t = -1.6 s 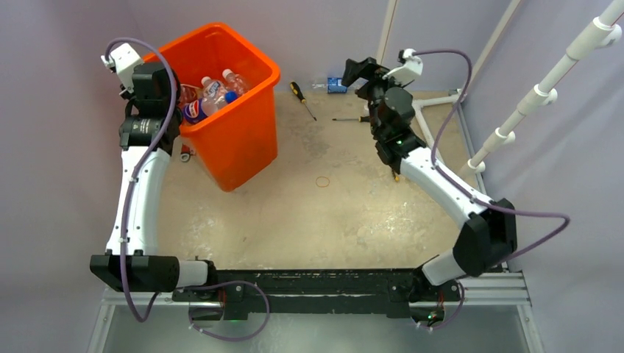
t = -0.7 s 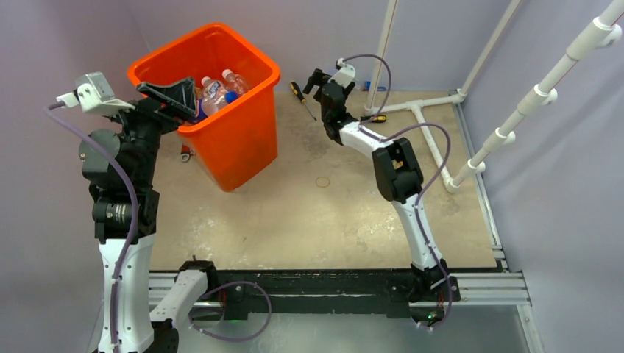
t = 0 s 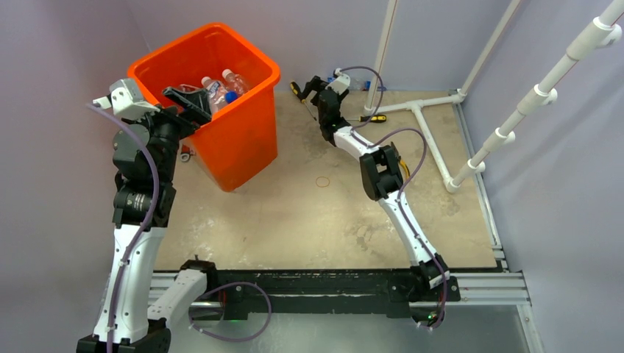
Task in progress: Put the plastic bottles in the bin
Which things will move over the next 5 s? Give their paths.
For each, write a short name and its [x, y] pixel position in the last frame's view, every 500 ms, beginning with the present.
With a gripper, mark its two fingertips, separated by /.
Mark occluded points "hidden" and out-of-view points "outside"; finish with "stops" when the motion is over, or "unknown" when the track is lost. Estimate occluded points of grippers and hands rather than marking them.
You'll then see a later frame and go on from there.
robot's left gripper: [175, 104]/[204, 90] [177, 106]/[206, 92] [178, 109]/[207, 95] [181, 111]/[209, 98] [190, 114]/[215, 101] [189, 113]/[215, 100] [187, 111]/[214, 99] [187, 111]/[215, 99] [185, 112]/[214, 100] [186, 109]/[214, 97] [187, 113]/[215, 102]
robot's right gripper: [307, 83]/[328, 91] [297, 87]/[315, 95] [286, 92]/[306, 97] [322, 92]/[346, 96] [386, 100]/[393, 106] [388, 94]/[391, 97] [399, 87]/[403, 90] [389, 79]/[393, 84] [382, 76]/[388, 85] [368, 79]/[374, 88] [383, 68]/[389, 79]

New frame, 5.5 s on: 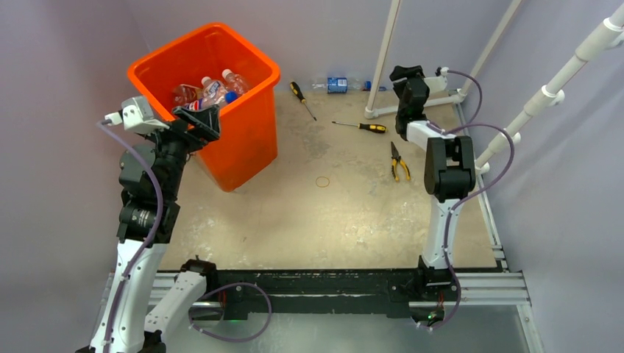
robot's left gripper: [190, 116]/[217, 105] [253, 109]/[283, 110] [300, 111]/[335, 116] [310, 111]/[336, 107] [322, 120]/[339, 105] [327, 100]/[331, 84] [316, 94]/[316, 81] [305, 92]/[304, 77] [311, 94]/[312, 80] [321, 104]/[327, 87] [315, 102]/[322, 86]
robot's right gripper: [397, 66]/[404, 79] [385, 73]/[396, 84] [364, 119]/[378, 128] [374, 159]/[386, 165] [369, 173]/[381, 176] [367, 182]/[380, 184] [367, 187]/[381, 188] [368, 189]/[382, 190] stops

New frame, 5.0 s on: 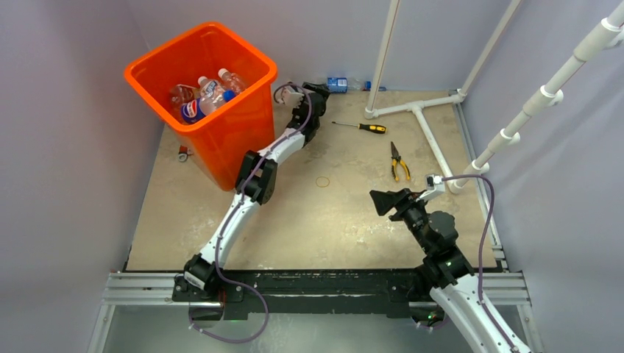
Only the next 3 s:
robot's left gripper: [315, 104]/[323, 87] [310, 94]/[312, 83] [300, 93]/[302, 89] [333, 99]/[339, 91] [335, 110]/[350, 104] [344, 128]/[366, 129] [324, 153]/[353, 155]
robot's right gripper: [371, 191]/[386, 192] [373, 191]/[388, 192] [372, 191]/[387, 192] [373, 190]/[388, 192] [375, 181]/[394, 184] [377, 178]/[398, 179] [377, 175]/[398, 178]

